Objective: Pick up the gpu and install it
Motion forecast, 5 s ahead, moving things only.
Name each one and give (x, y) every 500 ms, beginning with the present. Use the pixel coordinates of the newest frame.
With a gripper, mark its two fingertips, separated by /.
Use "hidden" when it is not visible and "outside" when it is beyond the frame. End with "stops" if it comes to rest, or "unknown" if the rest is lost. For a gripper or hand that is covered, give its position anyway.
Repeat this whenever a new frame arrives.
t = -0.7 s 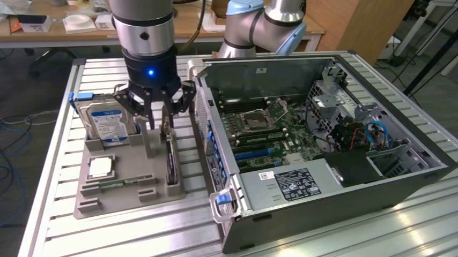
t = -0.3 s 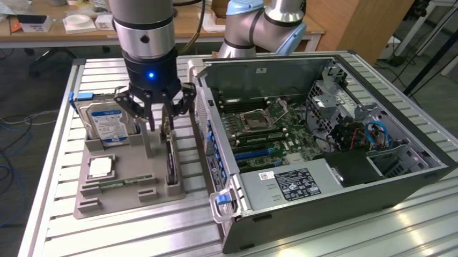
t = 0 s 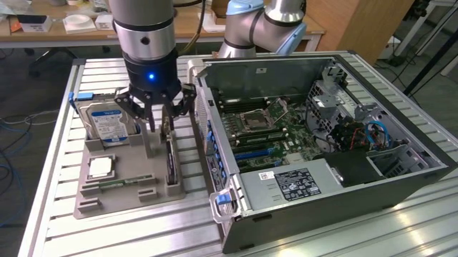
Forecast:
gripper: (171, 129)/(154, 130) (174, 131)/(157, 132) (175, 133)/(159, 134) (176, 136)/(159, 138) (177, 139)/(160, 141) (177, 141)/(160, 143) (177, 143)/(161, 145) (177, 145)/(161, 147) (177, 147)/(161, 148) (178, 149)/(161, 150) (178, 151)/(162, 152)

